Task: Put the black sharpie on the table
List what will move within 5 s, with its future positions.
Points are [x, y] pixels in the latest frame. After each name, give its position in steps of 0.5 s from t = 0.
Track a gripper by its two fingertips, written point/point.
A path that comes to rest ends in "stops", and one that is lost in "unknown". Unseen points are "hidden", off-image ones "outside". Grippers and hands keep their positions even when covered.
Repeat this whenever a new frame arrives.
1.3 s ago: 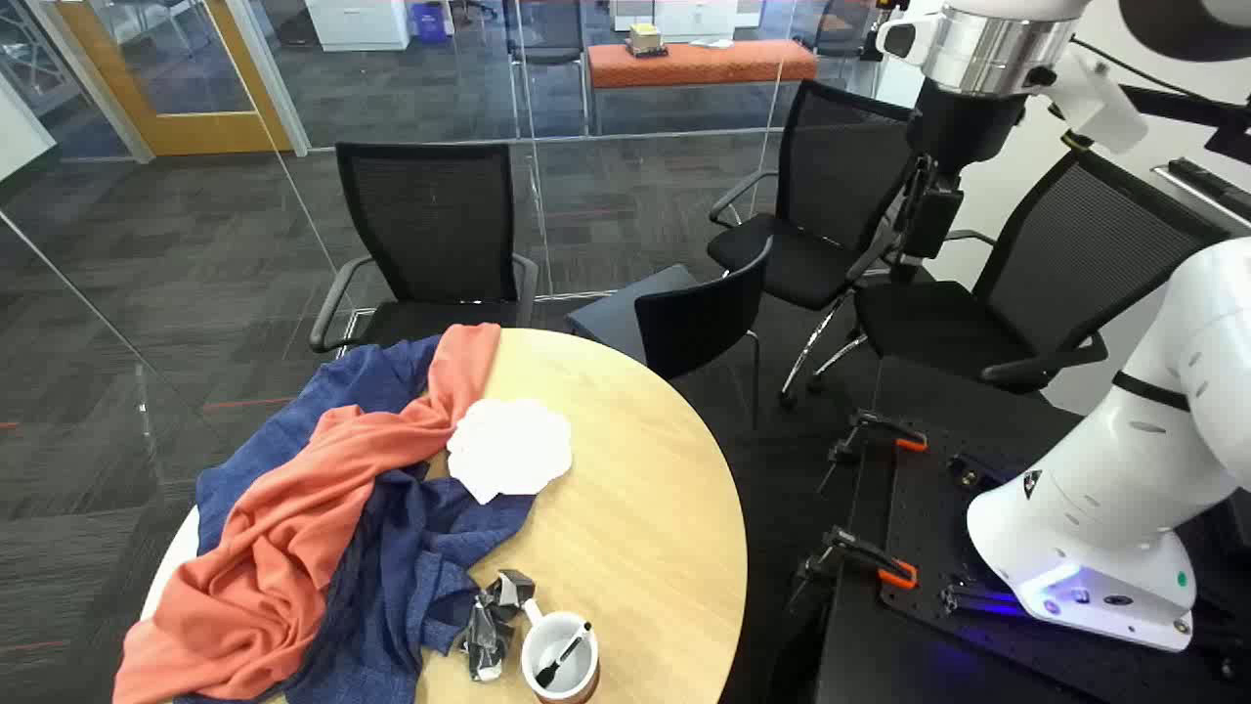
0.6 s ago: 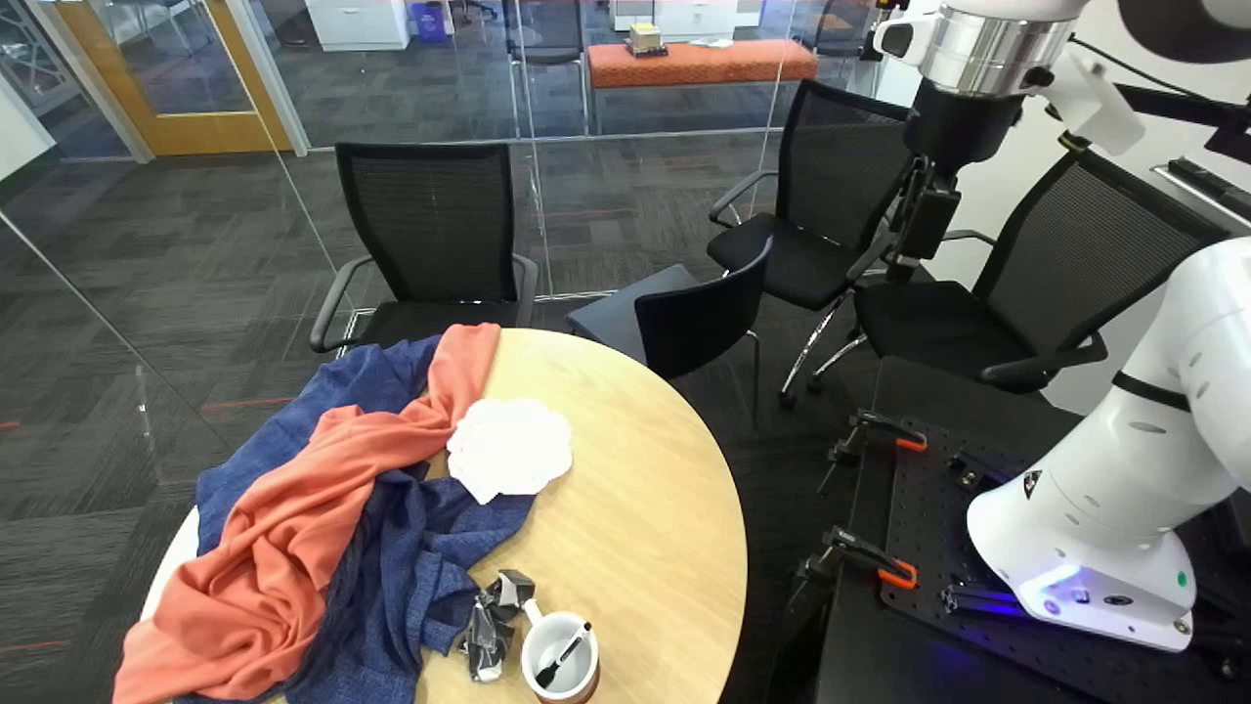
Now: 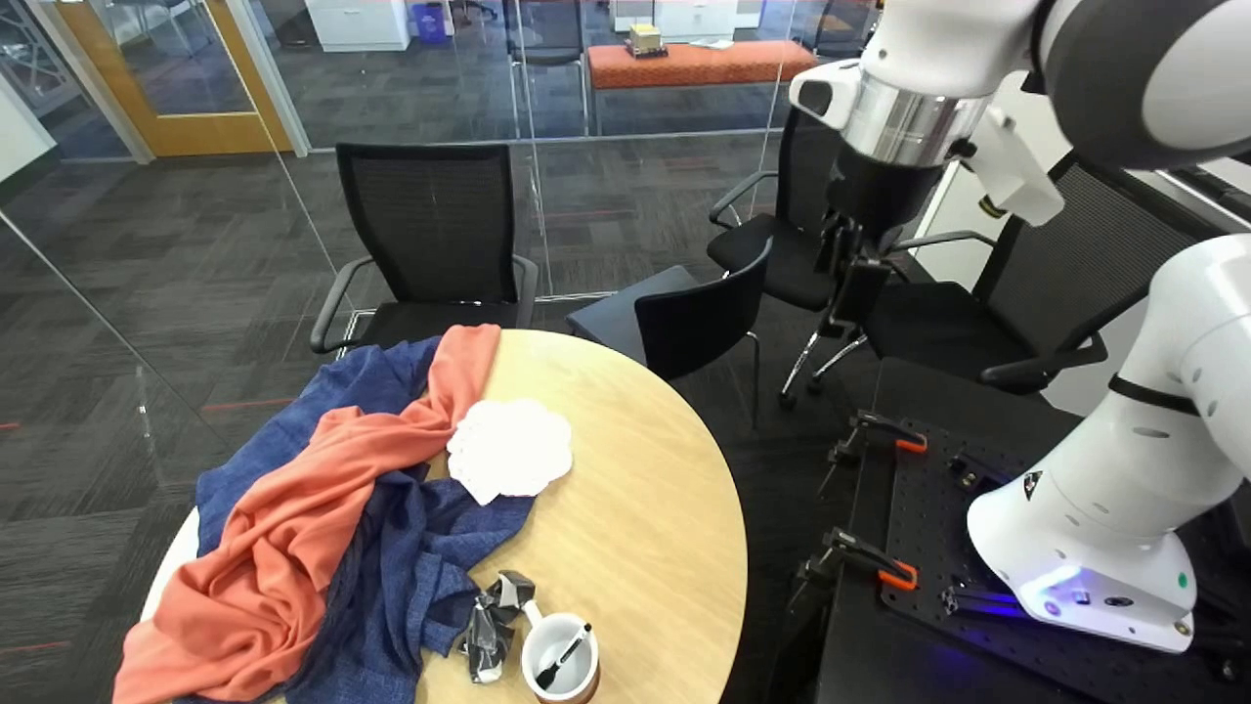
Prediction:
gripper: [818, 272]/[825, 330] [743, 335]/[754, 400] [687, 382]/[699, 451] [681, 387]/[694, 456] [663, 450]/[687, 527] [613, 519]/[646, 597] [577, 561]/[613, 637] [579, 562]/[615, 637] [582, 577]/[623, 649] [565, 604]/[608, 673] [570, 614]/[603, 665]

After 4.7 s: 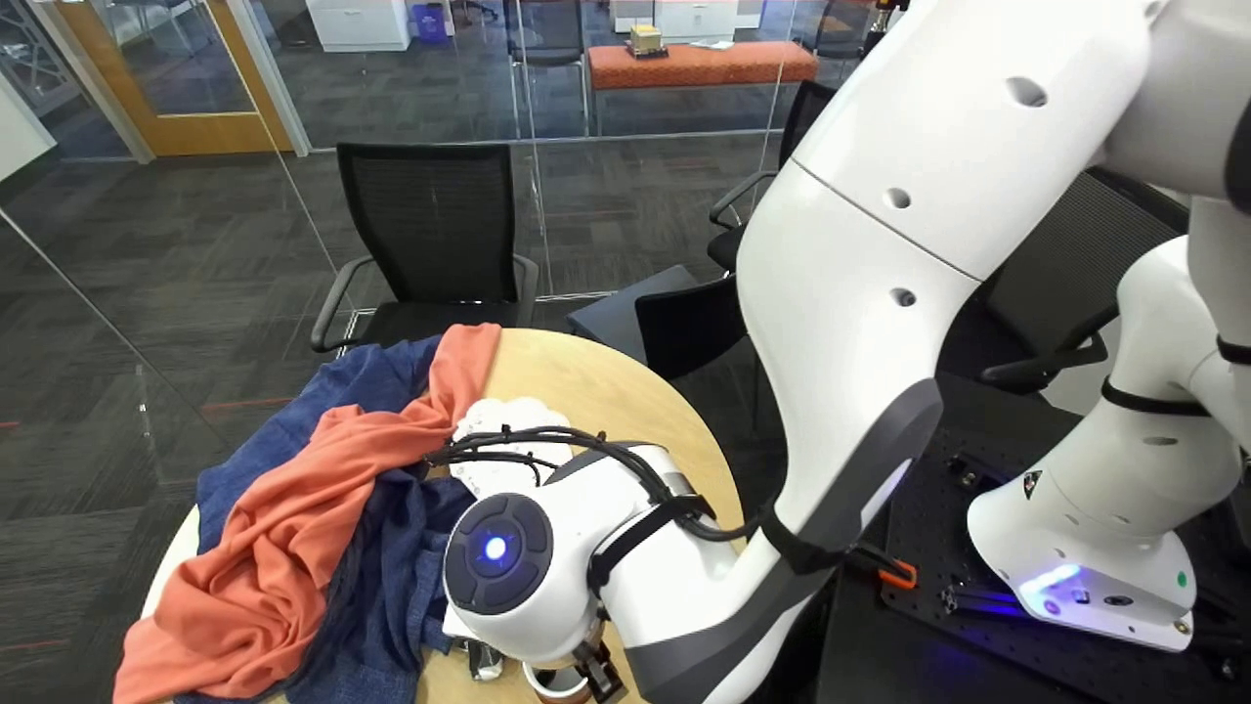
black sharpie marker: [563, 653] hidden hidden hidden hidden hidden hidden hidden hidden [584, 495] [595, 508]
gripper: [563, 608]/[604, 674] [571, 616]/[602, 662] [563, 628]/[588, 664] [561, 633]/[581, 661] [562, 632]/[578, 653] [566, 640]/[571, 647] [546, 623]/[552, 630] [531, 545]/[536, 553] [576, 485]/[577, 493] [594, 492]/[593, 499] [605, 506]/[604, 513]

